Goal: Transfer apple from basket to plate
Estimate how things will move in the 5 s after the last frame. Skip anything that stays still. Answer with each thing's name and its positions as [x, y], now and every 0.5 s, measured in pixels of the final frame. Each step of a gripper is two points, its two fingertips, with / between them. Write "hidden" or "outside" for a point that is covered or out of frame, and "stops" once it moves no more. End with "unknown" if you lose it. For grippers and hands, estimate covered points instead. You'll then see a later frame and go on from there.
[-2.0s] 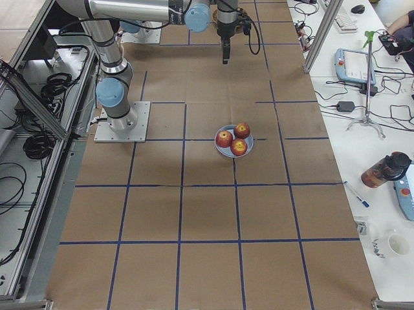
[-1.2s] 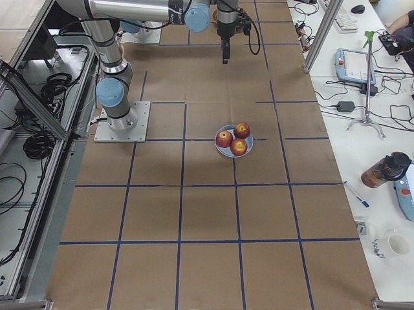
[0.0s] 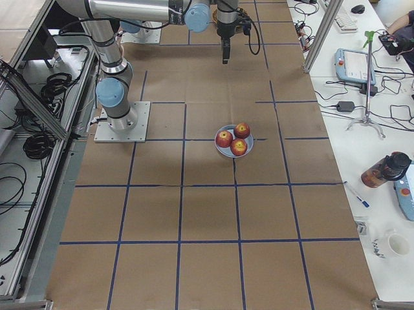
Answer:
red-yellow apple: hidden hidden hidden hidden hidden hidden hidden [234, 36] [233, 44] [232, 54] [231, 65]
robot's left gripper: outside outside [227, 3]/[223, 11] [230, 13]/[227, 20] [230, 17]/[227, 24] [231, 20]/[229, 24] [235, 19]/[234, 22] [231, 36]/[230, 41] [229, 57]/[229, 62] [229, 64]/[228, 69] [229, 65]/[228, 70]

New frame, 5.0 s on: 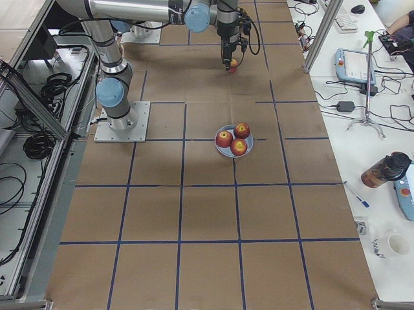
red-yellow apple: [231, 66] [231, 66] [231, 66] [231, 66] [231, 66] [231, 66] [231, 66] [231, 66] [232, 67] [237, 71] [242, 75]
robot's left gripper: [229, 64]/[228, 70] [232, 45]/[231, 55] outside/[224, 8] outside stops
robot's right gripper: [224, 51]/[225, 64] [224, 51]/[225, 64] [224, 51]/[225, 64] [225, 49]/[226, 62] [229, 43]/[229, 55] [231, 48]/[231, 59] [232, 58]/[232, 68] [232, 62]/[232, 72] [233, 63]/[233, 69] [236, 54]/[235, 59] [242, 68]/[242, 74]

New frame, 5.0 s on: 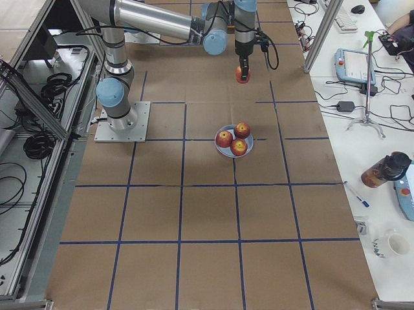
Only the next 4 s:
red-yellow apple: [243, 75] [240, 101] [237, 127] [236, 130] stops
robot's right gripper: [242, 71]/[243, 77] [241, 106]/[243, 114] [237, 126]/[239, 134] [236, 129]/[238, 138] [237, 125]/[241, 140] [244, 107]/[250, 122] [233, 72]/[235, 86] [220, 55]/[220, 68] [222, 52]/[222, 65]

